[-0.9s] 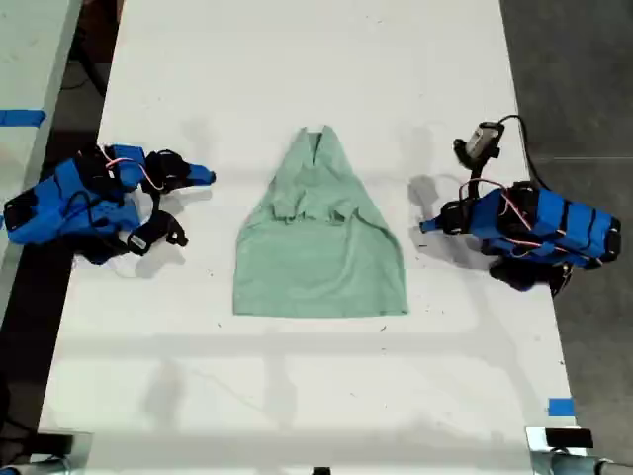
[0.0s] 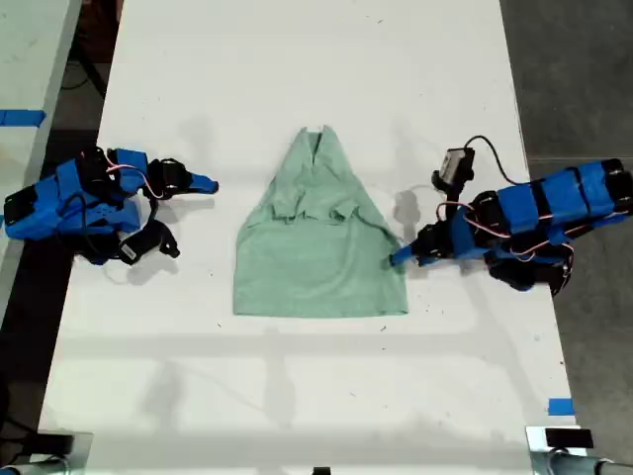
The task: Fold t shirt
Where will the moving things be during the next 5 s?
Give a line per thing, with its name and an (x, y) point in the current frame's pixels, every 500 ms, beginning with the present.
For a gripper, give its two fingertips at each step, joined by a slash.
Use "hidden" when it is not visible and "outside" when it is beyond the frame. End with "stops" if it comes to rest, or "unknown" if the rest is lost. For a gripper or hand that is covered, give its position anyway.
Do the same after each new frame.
robot's right gripper: (418, 263)/(399, 260) (409, 287)/(390, 283) (414, 281)/(412, 281) (402, 269)/(401, 269) (354, 273)/(353, 273) (348, 276)/(326, 282) (416, 253)/(409, 252) (419, 243)/(417, 243) stops

